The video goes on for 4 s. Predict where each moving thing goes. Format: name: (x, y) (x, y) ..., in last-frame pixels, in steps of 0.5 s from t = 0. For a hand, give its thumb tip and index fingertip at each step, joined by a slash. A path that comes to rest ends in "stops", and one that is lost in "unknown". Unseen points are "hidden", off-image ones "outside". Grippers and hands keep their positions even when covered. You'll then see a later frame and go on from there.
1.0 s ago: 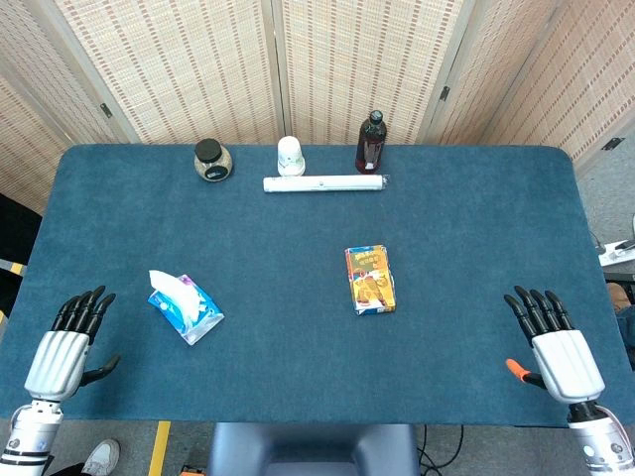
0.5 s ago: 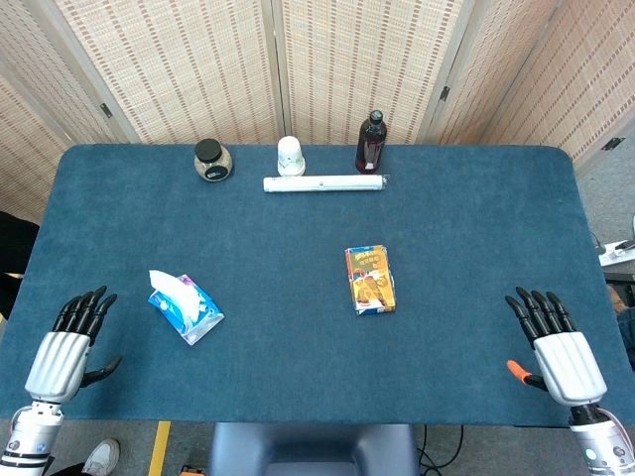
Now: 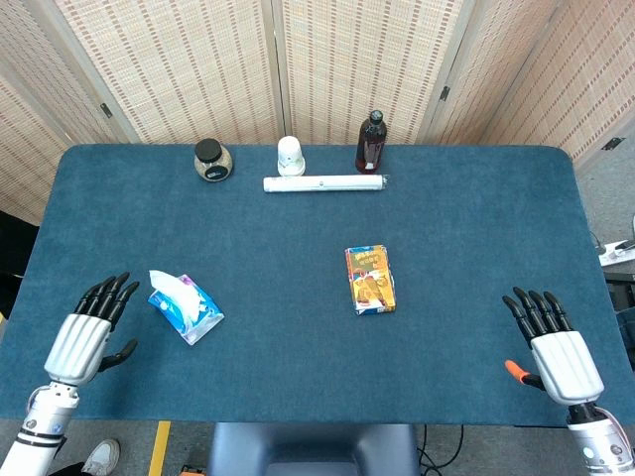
white tissue: (176, 292) (176, 292) (176, 292) (176, 292) (177, 294) (182, 289) (163, 275) (139, 297) (136, 325)
left robot hand: (136, 340)/(138, 283) (183, 324)/(203, 275) (189, 308)/(209, 270) (177, 300)/(187, 278) (175, 297)/(182, 281) (181, 283)/(188, 269) (143, 265)/(149, 249) (110, 288)/(115, 270) (114, 316)/(121, 295)

